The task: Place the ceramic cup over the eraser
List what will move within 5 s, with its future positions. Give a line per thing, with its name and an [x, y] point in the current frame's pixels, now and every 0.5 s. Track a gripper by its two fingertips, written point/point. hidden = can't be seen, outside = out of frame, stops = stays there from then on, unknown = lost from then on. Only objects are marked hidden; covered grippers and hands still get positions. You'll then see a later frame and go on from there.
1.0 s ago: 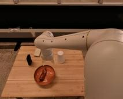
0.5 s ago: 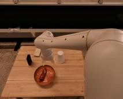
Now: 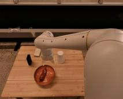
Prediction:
robot's right gripper: [44, 65]/[55, 64] [44, 65]/[55, 64] [44, 65]/[55, 64] [43, 65]/[55, 64] [47, 61]/[58, 60] [49, 58]/[60, 57] [50, 56]/[60, 55] [52, 54]/[62, 53] [55, 54]/[65, 53] [58, 56]/[64, 55] [60, 56]/[61, 56]

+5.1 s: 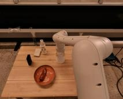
white ceramic cup: [61, 57] [54, 55] [47, 53] [43, 53] [43, 53] [38, 51] [33, 52] [28, 54] [27, 56] [28, 59] [30, 60]
robot's right gripper: [60, 56]/[61, 56] [57, 53]/[58, 53] [48, 50]/[48, 50] [43, 50]/[44, 50] [43, 50]/[44, 50] [38, 49]/[39, 48] [32, 50]/[33, 49] [27, 52]/[28, 51] [23, 56]/[28, 52] [21, 62]/[31, 52] [22, 62]/[32, 53]

